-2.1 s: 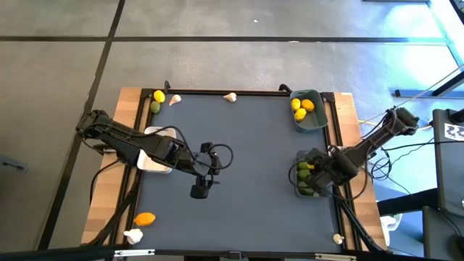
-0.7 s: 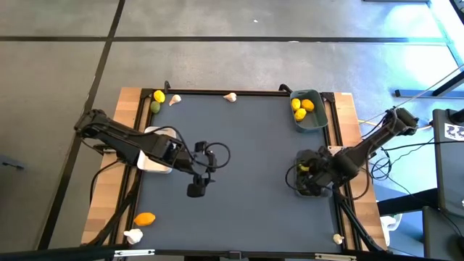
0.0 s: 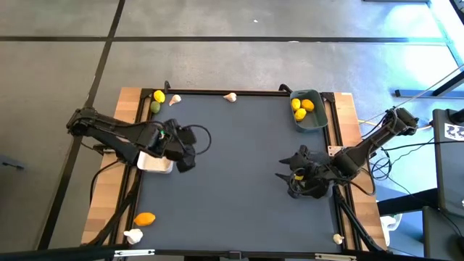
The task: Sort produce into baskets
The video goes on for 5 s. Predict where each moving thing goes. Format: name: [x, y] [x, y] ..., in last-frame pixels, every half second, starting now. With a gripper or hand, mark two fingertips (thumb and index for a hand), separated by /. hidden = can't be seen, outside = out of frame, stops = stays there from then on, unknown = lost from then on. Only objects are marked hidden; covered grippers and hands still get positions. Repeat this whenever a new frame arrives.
robot's left gripper: [187, 136]/[193, 149] [177, 111]/[185, 122] [172, 93]/[181, 102] [171, 90]/[180, 99] [172, 91]/[182, 100] [171, 94]/[181, 102] [174, 98]/[179, 102] [177, 95]/[181, 99] [172, 96]/[176, 101] [166, 109]/[170, 113] [166, 118]/[171, 123]

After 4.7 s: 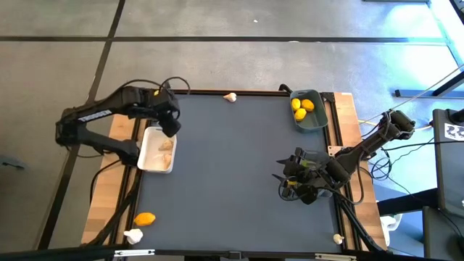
operator's hand: outside outside outside outside outside outside outside outside [184, 257]/[183, 247] [191, 236]/[194, 223] [193, 232]/[197, 220]
robot's left gripper: [165, 114]/[169, 118] [164, 123]/[169, 128] [163, 134]/[166, 139] [161, 137]/[165, 142] [159, 135]/[167, 144] [179, 128]/[185, 138] [202, 116]/[208, 126] [211, 114]/[215, 123] [218, 104]/[221, 113] [225, 91]/[228, 101] [227, 93]/[229, 102]
robot's right gripper: [272, 175]/[277, 163] [273, 175]/[277, 163] [273, 175]/[277, 163] [273, 175]/[277, 163] [273, 175]/[277, 163] [272, 175]/[277, 163] [272, 175]/[277, 163] [271, 175]/[275, 163] [268, 163]/[274, 151] [266, 148]/[273, 138] [264, 147]/[271, 137]

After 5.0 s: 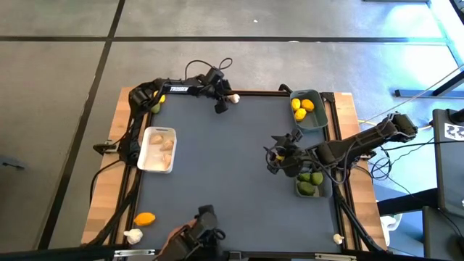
pale garlic bulb: [233, 98] [236, 99] [236, 99] [237, 99] [237, 97] [235, 100] [226, 104] [202, 113] [178, 126] [165, 142] hidden
operator's hand: [193, 232]/[197, 220] [196, 234]/[202, 222] [197, 235]/[202, 223] [196, 235]/[202, 224] [192, 241]/[198, 232] [189, 257]/[194, 251] outside outside outside outside outside
robot's left gripper: [227, 93]/[229, 102] [231, 98]/[232, 103] [232, 99]/[232, 103] [232, 101]/[232, 102] [231, 99]/[231, 99] [229, 103]/[229, 103] [220, 105]/[220, 105] [195, 117]/[195, 117] [169, 132]/[169, 132] [158, 151]/[158, 152] [153, 161]/[153, 161]
robot's right gripper: [264, 147]/[271, 137] [264, 147]/[271, 138] [261, 151]/[268, 141] [261, 151]/[268, 141] [261, 151]/[268, 141] [261, 152]/[268, 142] [261, 154]/[268, 144] [261, 157]/[267, 147] [260, 161]/[266, 151] [255, 164]/[261, 155] [255, 164]/[261, 155]

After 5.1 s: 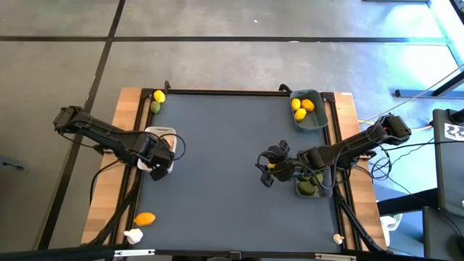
orange-yellow lemon: [144, 219] [144, 219] [144, 219] [144, 219] [144, 219] hidden hidden hidden [168, 198] [194, 176] [214, 160]
robot's left gripper: [153, 161]/[154, 161] [154, 158]/[158, 165] [165, 168]/[168, 181] [158, 187]/[159, 201] [151, 203]/[151, 217] [145, 212]/[144, 227] [143, 211]/[143, 224] [143, 210]/[143, 220] [166, 193]/[165, 204] [195, 174]/[195, 185] [216, 152]/[217, 164]
robot's right gripper: [255, 164]/[261, 155] [255, 164]/[261, 155] [254, 168]/[259, 158] [253, 168]/[258, 158] [253, 169]/[258, 159] [253, 169]/[258, 159] [253, 170]/[258, 160] [250, 171]/[254, 161] [239, 175]/[242, 164] [229, 179]/[231, 163] [224, 168]/[224, 149]

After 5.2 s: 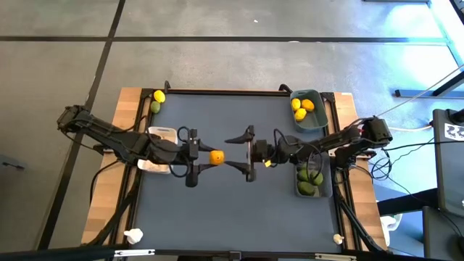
orange-yellow lemon: [216, 157] [223, 153] [226, 147] [226, 143] hidden hidden [305, 118] hidden hidden [304, 125] hidden
robot's left gripper: [217, 152]/[217, 165] [225, 148]/[225, 160] [227, 141]/[227, 154] [227, 138]/[228, 154] [221, 138]/[223, 154] [220, 138]/[222, 153] [219, 139]/[221, 155] [219, 140]/[221, 155] [219, 141]/[220, 156] [218, 135]/[221, 151] [201, 113]/[209, 124]
robot's right gripper: [225, 162]/[225, 142] [222, 165]/[222, 145] [217, 152]/[217, 140] [220, 146]/[220, 133] [252, 119]/[258, 109] [284, 102]/[292, 95] [294, 108]/[302, 103] [297, 117]/[305, 114] [298, 121]/[307, 118] [292, 116]/[305, 110] [265, 118]/[275, 109]

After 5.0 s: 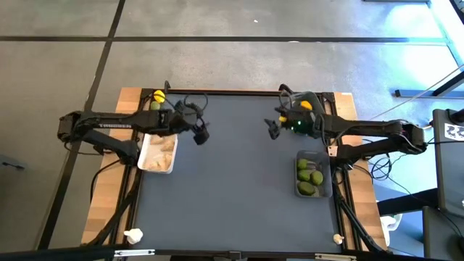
yellow lemon: [159, 96] hidden hidden hidden [159, 96] [159, 97] [159, 98] [170, 99] [186, 100] [203, 111] [219, 129]
robot's left gripper: [201, 113]/[209, 124] [173, 96]/[185, 103] [164, 92]/[176, 97] [157, 90]/[169, 96] [156, 93]/[167, 98] [157, 97]/[166, 103] [159, 98]/[163, 101] [164, 95]/[169, 99] [180, 96]/[185, 100] [206, 117]/[209, 123] [225, 141]/[225, 149]
robot's right gripper: [265, 118]/[275, 109] [254, 141]/[262, 129] [252, 150]/[259, 136] [251, 150]/[258, 137] [249, 151]/[256, 137] [248, 151]/[255, 137] [248, 151]/[255, 137] [248, 151]/[255, 137] [248, 150]/[255, 137] [244, 151]/[249, 136] [239, 153]/[242, 137]

